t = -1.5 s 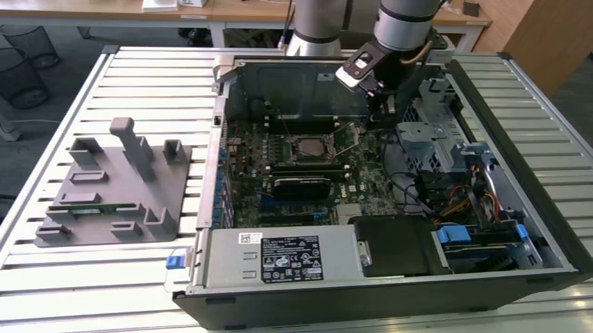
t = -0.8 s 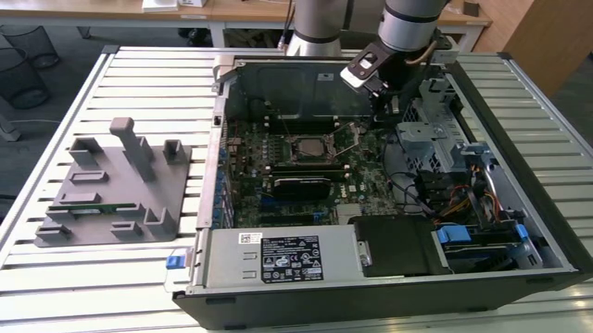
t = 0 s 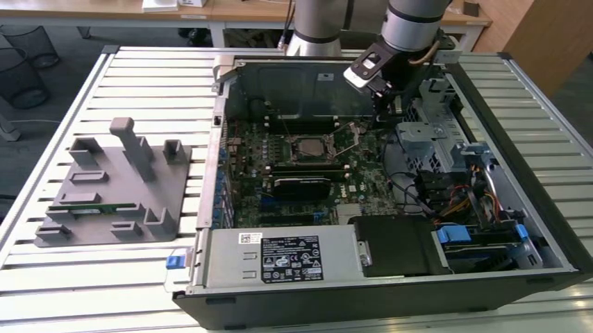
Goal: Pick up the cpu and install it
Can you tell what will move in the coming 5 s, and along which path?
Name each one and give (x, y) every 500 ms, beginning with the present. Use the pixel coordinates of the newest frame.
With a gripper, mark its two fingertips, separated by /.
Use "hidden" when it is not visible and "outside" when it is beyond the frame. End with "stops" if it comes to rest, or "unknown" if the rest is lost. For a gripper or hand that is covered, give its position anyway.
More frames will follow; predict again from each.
gripper: (375, 132)/(375, 131) (375, 132)/(375, 131) (374, 132)/(374, 132) (373, 132)/(373, 132) (372, 132)/(372, 132) (369, 133)/(369, 133) (366, 133)/(366, 133) stops

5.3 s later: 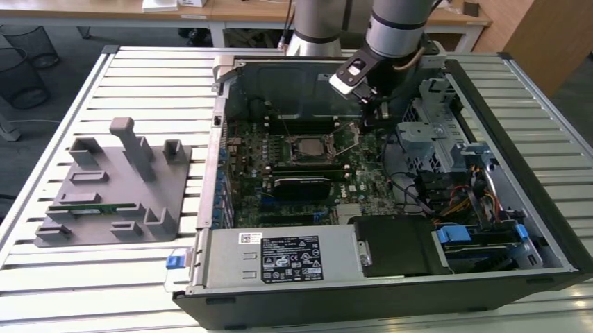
metal CPU socket load plate: (344, 139) (342, 138) (340, 137) (338, 137) (337, 136) (335, 136) (333, 135) (331, 135) (329, 135) (327, 135) (324, 136)
gripper: (363, 136)/(363, 136) (357, 136)/(357, 136) (353, 136)/(353, 136) (346, 136)/(346, 136) (343, 137)/(343, 136) (341, 137)/(341, 137) (339, 137)/(339, 137) (336, 137)/(335, 137) (331, 137)/(331, 137) (326, 138)/(326, 138) (321, 140)/(321, 140)

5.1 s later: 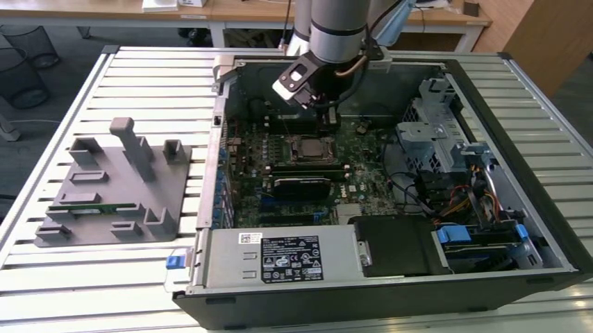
metal CPU socket load plate: (323, 136) (319, 138) (316, 139) (314, 141) (313, 142) (312, 144) stops
gripper: (320, 141)/(320, 140) (315, 143)/(315, 142) (308, 144)/(308, 144) (305, 145)/(305, 145) (302, 146)/(302, 146) stops

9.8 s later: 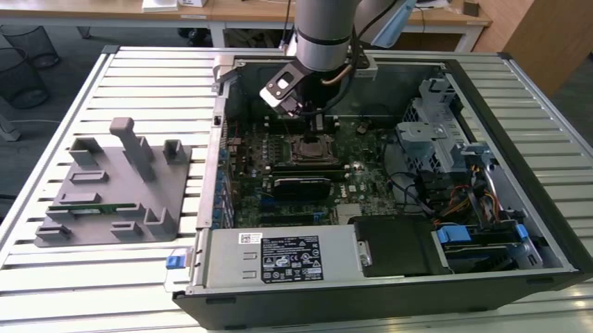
gripper: (309, 146)/(309, 146) (309, 145)/(309, 145) (309, 144)/(309, 143) (309, 141)/(309, 141) (310, 137)/(310, 137) (310, 132)/(310, 132) stops

